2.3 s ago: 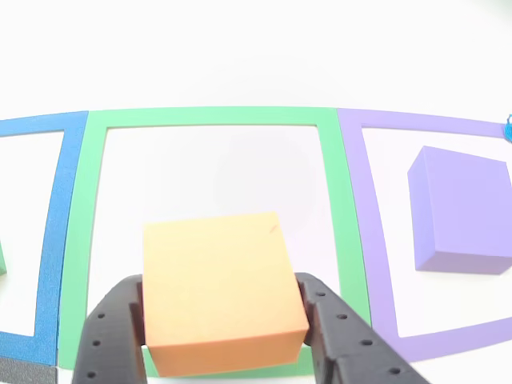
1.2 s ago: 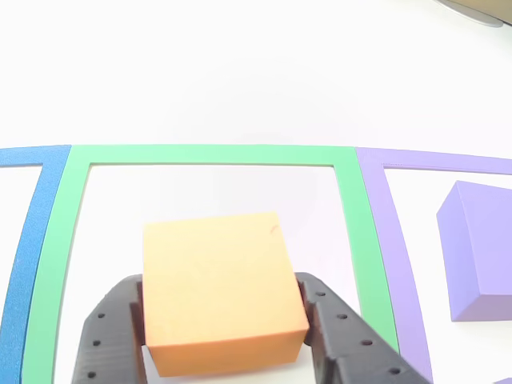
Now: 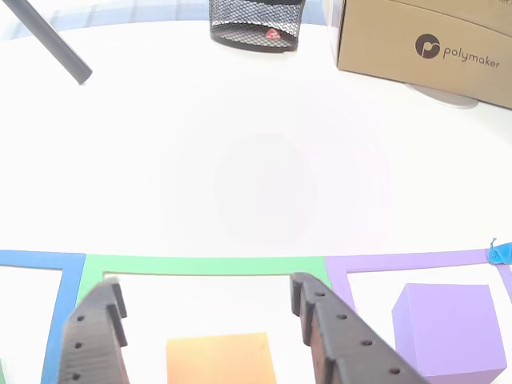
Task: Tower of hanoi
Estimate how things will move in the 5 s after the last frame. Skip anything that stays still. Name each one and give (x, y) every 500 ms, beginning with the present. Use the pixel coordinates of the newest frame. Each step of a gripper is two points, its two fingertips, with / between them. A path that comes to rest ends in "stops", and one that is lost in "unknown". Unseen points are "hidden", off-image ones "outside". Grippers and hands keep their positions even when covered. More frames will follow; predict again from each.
orange block: (221, 374) (239, 336) (276, 267) (313, 216) (342, 212) (370, 292) (395, 356) (420, 358) (448, 378) (480, 381) (486, 376)
red cube: hidden (37, 324) (124, 246) (176, 180) (170, 164) (147, 238) (141, 301) (151, 294) (148, 324) (175, 342) (196, 325)
green cube: (1, 376) (40, 325) (125, 248) (174, 184) (168, 169) (147, 246) (140, 316) (148, 313) (146, 343) (168, 360) (187, 344)
black two-finger gripper: (114, 278)/(296, 274) (227, 277)/(295, 274) (253, 278)/(295, 274) (249, 278)/(295, 274) (197, 277)/(295, 274) (117, 278)/(295, 274) (92, 281)/(295, 274) (77, 284)/(295, 274) (77, 284)/(295, 274) (79, 284)/(295, 274) (92, 282)/(295, 274)

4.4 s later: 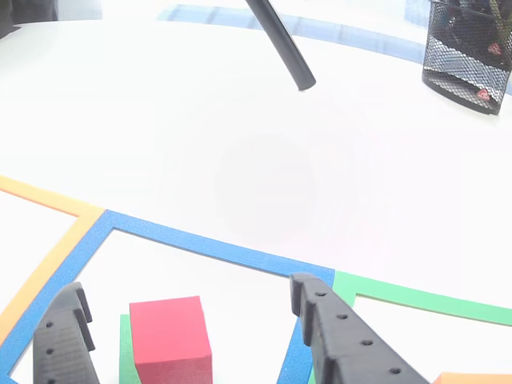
orange block: (478, 382) (485, 377) (491, 373) (496, 370) (497, 371) (469, 368) (399, 362) (329, 355) (252, 349) (167, 345) (92, 344)
red cube: (171, 346) (192, 328) (213, 311) (232, 297) (245, 298) (252, 298) stops
green cube: (165, 363) (183, 347) (201, 332) (217, 319) (219, 320) (212, 322) (191, 324) (169, 327) (156, 328) hidden hidden
black two-finger gripper: (77, 284)/(295, 274) (89, 282)/(295, 274) (102, 281)/(295, 274) (122, 279)/(295, 274) (174, 277)/(296, 274) (206, 275)/(297, 274) stops

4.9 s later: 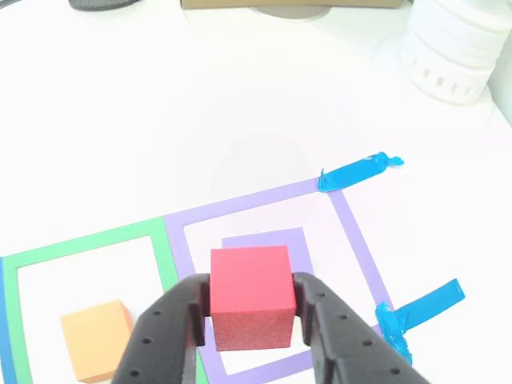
orange block: (99, 342) (63, 355) (27, 369) (6, 380) (10, 376) (10, 374) (67, 363) (142, 326) (278, 212) (347, 194) (397, 192)
red cube: (252, 298) (252, 298) (252, 298) (252, 298) (252, 298) (246, 310) (276, 299) (318, 272) (403, 206) (462, 215) (501, 172)
green cube: hidden hidden hidden hidden hidden hidden hidden hidden (132, 197) (208, 149) (225, 124)
black two-finger gripper: (206, 275)/(297, 274) (206, 275)/(297, 274) (206, 275)/(297, 274) (206, 275)/(297, 274) (206, 275)/(297, 274) (174, 275)/(295, 274) (217, 277)/(295, 274) (251, 278)/(295, 274) (252, 278)/(295, 274) (244, 278)/(295, 274) (176, 276)/(295, 274)

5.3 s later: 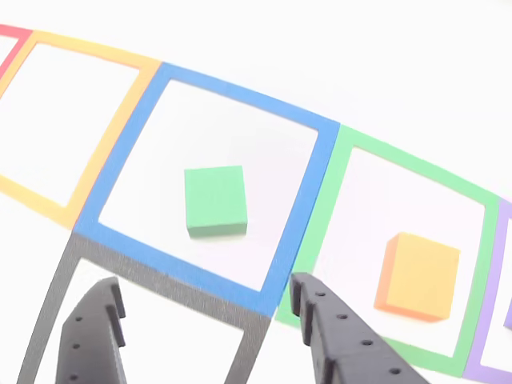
orange block: (418, 278) (432, 363) (447, 364) (468, 367) (491, 372) (497, 368) (500, 367) (504, 369) stops
green cube: (216, 202) (196, 310) (182, 310) (178, 316) (201, 327) (203, 321) (207, 314) (217, 309) (226, 303) (233, 297) (236, 290)
black two-finger gripper: (113, 278)/(295, 274) (92, 281)/(295, 274) (75, 284)/(295, 274) (61, 287)/(295, 274) (52, 289)/(295, 274) (46, 290)/(295, 274) (67, 288)/(295, 274) (101, 283)/(295, 274) (136, 278)/(295, 274) (157, 276)/(296, 274) (169, 275)/(298, 274)

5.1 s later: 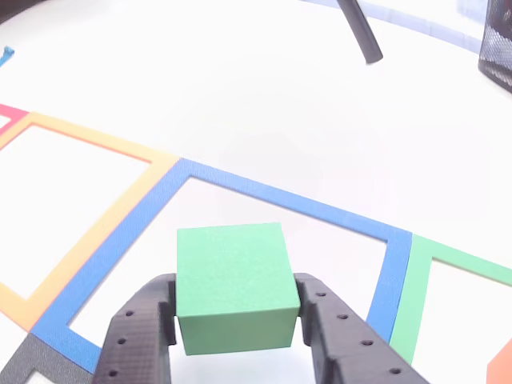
orange block: (504, 370) (454, 375) (352, 330) (289, 268) (245, 238) (235, 308) (235, 334) (226, 330) (227, 317) (228, 310) (228, 320)
red cube: hidden hidden (483, 334) (412, 264) (407, 213) (448, 257) (468, 274) (474, 263) (480, 247) (484, 241) (485, 250)
green cube: (237, 289) (237, 289) (237, 289) (237, 289) (237, 289) (237, 289) (237, 289) (237, 289) (237, 289) (237, 293) (237, 302)
black two-finger gripper: (171, 275)/(298, 274) (171, 275)/(298, 274) (171, 275)/(298, 274) (171, 275)/(298, 274) (171, 275)/(298, 274) (171, 275)/(298, 274) (171, 275)/(298, 274) (171, 275)/(298, 274) (171, 275)/(298, 274) (164, 276)/(298, 274) (144, 277)/(297, 274)

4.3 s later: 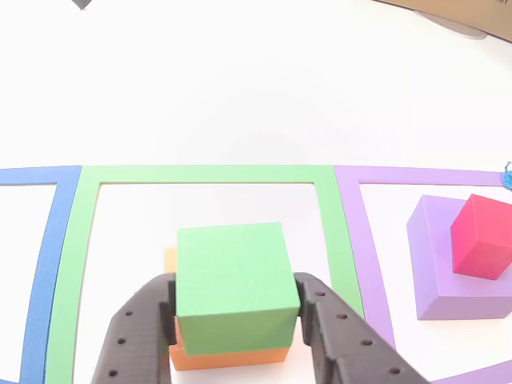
orange block: (227, 306) (228, 316) (229, 325) (240, 358) (239, 363) (204, 219) (153, 238) (102, 258) (60, 380) (12, 381) (4, 366)
red cube: (484, 237) (485, 246) (485, 256) (485, 294) (419, 314) (331, 186) (282, 180) (232, 175) (233, 310) (202, 333) (205, 298)
green cube: (237, 289) (237, 299) (237, 308) (250, 342) (240, 352) (204, 215) (147, 234) (90, 254) (42, 379) (5, 380) (1, 374)
black two-finger gripper: (171, 275)/(298, 274) (152, 276)/(297, 274) (133, 277)/(296, 274) (125, 278)/(295, 274) (253, 278)/(295, 274) (253, 278)/(295, 274) (211, 277)/(295, 274) (170, 275)/(295, 274) (67, 286)/(295, 274) (57, 288)/(295, 274) (57, 288)/(295, 274)

